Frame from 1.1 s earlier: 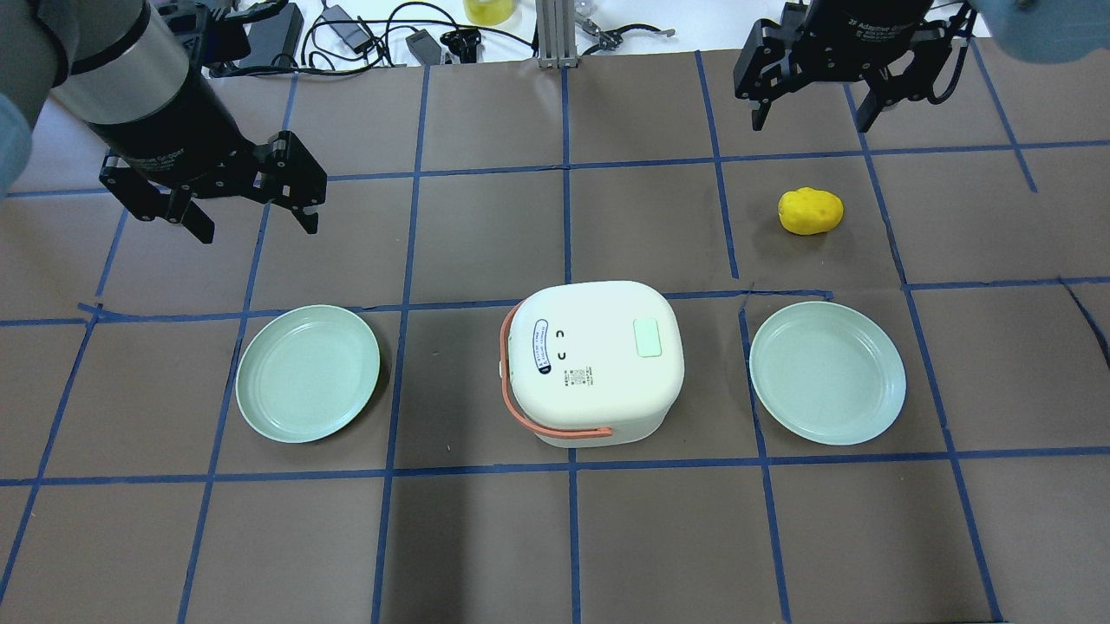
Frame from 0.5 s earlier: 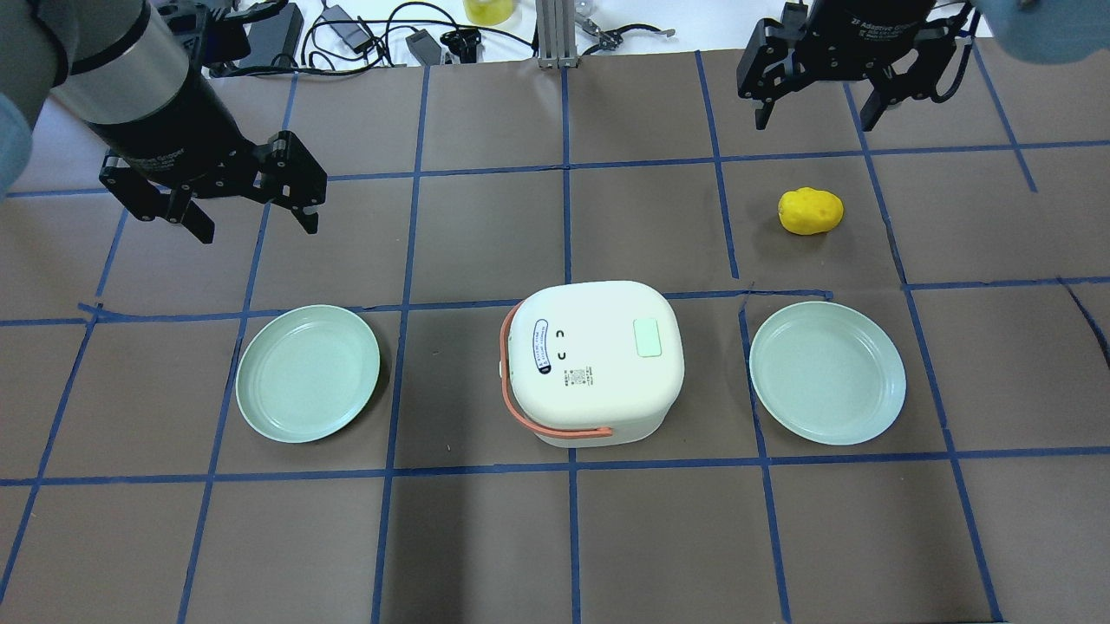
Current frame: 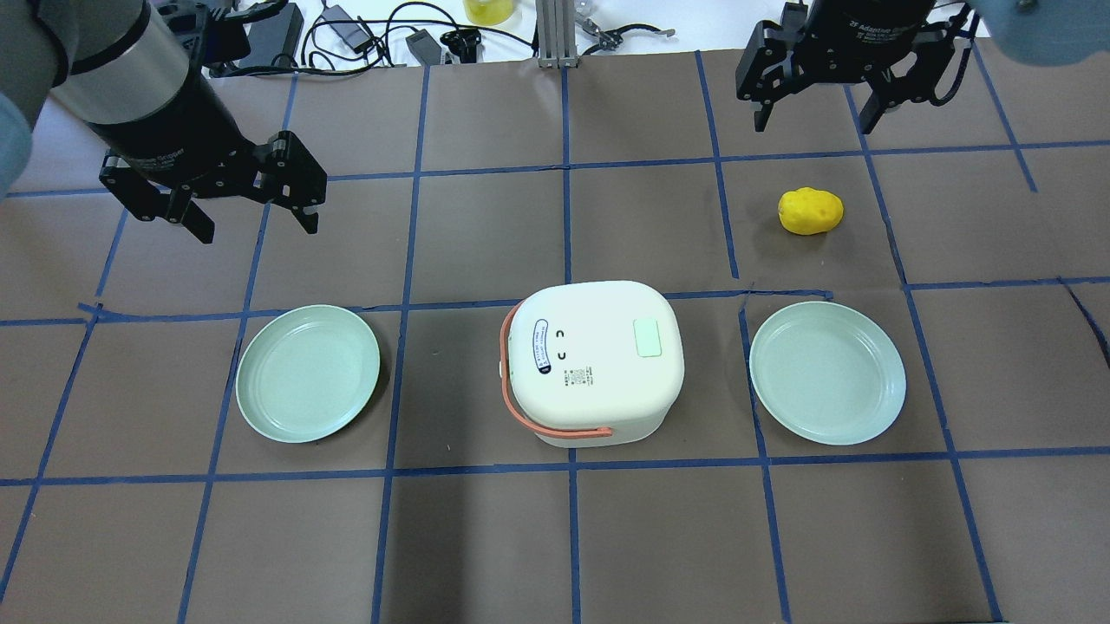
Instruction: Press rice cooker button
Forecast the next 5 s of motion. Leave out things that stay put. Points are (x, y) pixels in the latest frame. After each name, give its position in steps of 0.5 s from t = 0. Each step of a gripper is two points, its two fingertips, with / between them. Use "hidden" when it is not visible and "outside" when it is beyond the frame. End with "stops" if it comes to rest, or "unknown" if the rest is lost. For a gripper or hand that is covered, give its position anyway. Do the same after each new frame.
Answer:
robot's right gripper: (763, 123)/(861, 126) (764, 125)/(859, 128) (765, 169)/(802, 171) (708, 266)/(708, 266) (668, 310)/(668, 310) (652, 328)/(652, 328) (651, 334)/(651, 334) (645, 315)/(663, 315) (661, 218)/(745, 217) (740, 147)/(832, 145) (753, 135)/(845, 134)

